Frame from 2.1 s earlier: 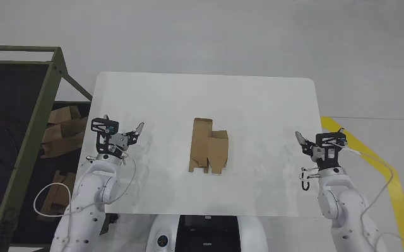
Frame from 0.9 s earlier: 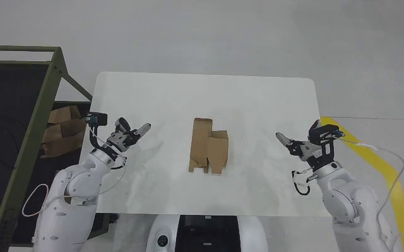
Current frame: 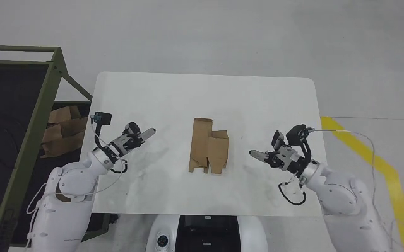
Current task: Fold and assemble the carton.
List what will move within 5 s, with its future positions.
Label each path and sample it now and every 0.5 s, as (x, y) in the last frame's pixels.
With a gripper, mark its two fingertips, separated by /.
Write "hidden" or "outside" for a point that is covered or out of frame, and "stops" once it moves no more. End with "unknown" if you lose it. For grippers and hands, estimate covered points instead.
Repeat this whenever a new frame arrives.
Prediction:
brown cardboard carton: (208, 147) (208, 147) (208, 147) (208, 147) (208, 147) (208, 147) (207, 146) (206, 143) (204, 140) (200, 142) (193, 144)
left gripper: (155, 130)/(132, 123) (158, 140)/(139, 129) (162, 141)/(145, 132) (159, 143)/(148, 136) (159, 144)/(148, 137) (159, 145)/(148, 137) (159, 146)/(149, 137) (160, 146)/(149, 137) (161, 146)/(150, 136) (166, 147)/(155, 136) (173, 151)/(163, 136)
right gripper: (249, 152)/(277, 131) (236, 156)/(254, 138) (233, 152)/(252, 139) (225, 148)/(241, 142) (221, 148)/(234, 144) (218, 148)/(227, 145) (216, 147)/(222, 146) (217, 145)/(222, 144) (218, 143)/(222, 142) (215, 145)/(219, 144) (210, 146)/(214, 145)

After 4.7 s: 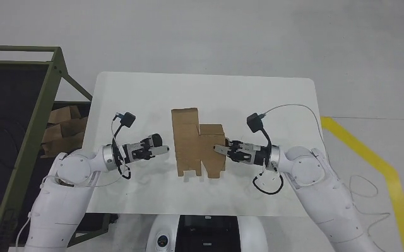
brown cardboard carton: (197, 144) (191, 144) (192, 142) (192, 139) (192, 133) (196, 127) (196, 124) (198, 118) (201, 112) (202, 108) (203, 108)
left gripper: (169, 149)/(158, 135) (175, 153)/(167, 137) (180, 151)/(175, 143) (184, 148)/(181, 147) (184, 143)/(181, 142) (188, 137)/(185, 137) (189, 134)/(186, 134) (193, 129)/(190, 129) (197, 124)/(194, 124) (200, 120)/(197, 122) (200, 120)/(197, 122)
right gripper: (213, 147)/(217, 146) (208, 146)/(212, 144) (208, 144)/(213, 143) (211, 144)/(216, 139) (223, 145)/(230, 127) (234, 146)/(241, 129) (234, 146)/(240, 128) (228, 137)/(239, 124) (223, 129)/(238, 121) (221, 121)/(237, 118) (226, 116)/(232, 117)

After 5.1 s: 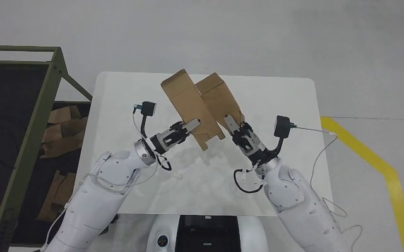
brown cardboard carton: (203, 108) (203, 109) (206, 108) (203, 115) (201, 119) (199, 122) (200, 123) (197, 118) (194, 115) stops
left gripper: (199, 120)/(197, 122) (200, 120)/(197, 121) (185, 113)/(178, 109) (167, 112)/(170, 109) (168, 108)/(171, 114) (173, 108)/(173, 112) (174, 110)/(172, 112) (169, 106)/(169, 108) (166, 104)/(165, 106) stops
right gripper: (227, 115)/(231, 117) (227, 115)/(230, 117) (230, 115)/(232, 117) (228, 119)/(231, 120) (226, 123)/(228, 124) (224, 124)/(227, 125) (224, 124)/(227, 125) (228, 132)/(237, 117) (238, 141)/(237, 127) (234, 138)/(229, 127) (229, 131)/(227, 130)

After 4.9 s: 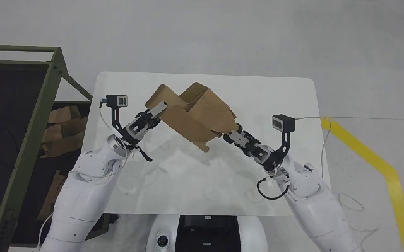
brown cardboard carton: (194, 115) (194, 115) (191, 115) (188, 119) (188, 120) (189, 118) (189, 116) stops
right gripper: (229, 132)/(227, 130) (227, 127)/(227, 129) (224, 135)/(223, 136) (218, 145)/(218, 144) (215, 150)/(215, 147) (216, 149)/(214, 146) (219, 146)/(216, 142) (222, 143)/(223, 134) (215, 142)/(217, 137) (212, 138)/(215, 138) (210, 136)/(213, 137)

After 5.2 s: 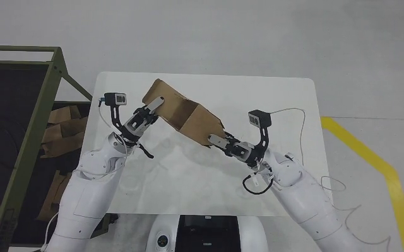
brown cardboard carton: (187, 115) (186, 117) (187, 118) (188, 115) (189, 115) (189, 117) (188, 118) (187, 117) (187, 117) (192, 121) (198, 127)
left gripper: (163, 98)/(162, 100) (164, 99)/(163, 101) (164, 99)/(163, 102) (162, 99)/(162, 102) (162, 99)/(162, 102) (165, 100)/(163, 103) (164, 101)/(163, 103) (163, 101)/(162, 103) (163, 101)/(163, 103) (150, 99)/(158, 102) (135, 106)/(152, 107)
right gripper: (208, 136)/(211, 137) (207, 138)/(210, 139) (208, 139)/(212, 138) (220, 136)/(221, 129) (220, 137)/(222, 133) (214, 137)/(218, 137) (210, 136)/(213, 137) (210, 134)/(213, 136) (209, 134)/(212, 136) (212, 134)/(215, 135) (216, 137)/(219, 138)

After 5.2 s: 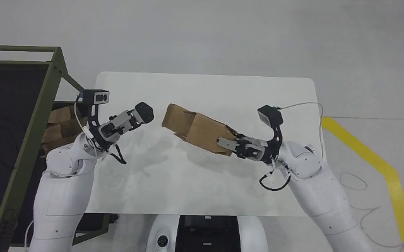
brown cardboard carton: (200, 130) (198, 133) (195, 136) (192, 140) (189, 141) (190, 145) (190, 145) (190, 145) (188, 147) stops
left gripper: (129, 112)/(149, 110) (133, 122)/(153, 118) (137, 132)/(157, 126) (152, 143)/(170, 135) (156, 148)/(175, 139) (143, 141)/(164, 133) (144, 146)/(164, 138) (150, 152)/(169, 144) (156, 153)/(176, 146) (159, 152)/(178, 145) (160, 149)/(178, 140)
right gripper: (217, 140)/(220, 140) (214, 141)/(217, 141) (211, 143)/(215, 142) (206, 149)/(210, 147) (204, 149)/(208, 148) (204, 151)/(208, 149) (205, 151)/(209, 149) (205, 151)/(209, 149) (203, 152)/(207, 150) (199, 153)/(204, 151) (198, 151)/(203, 149)

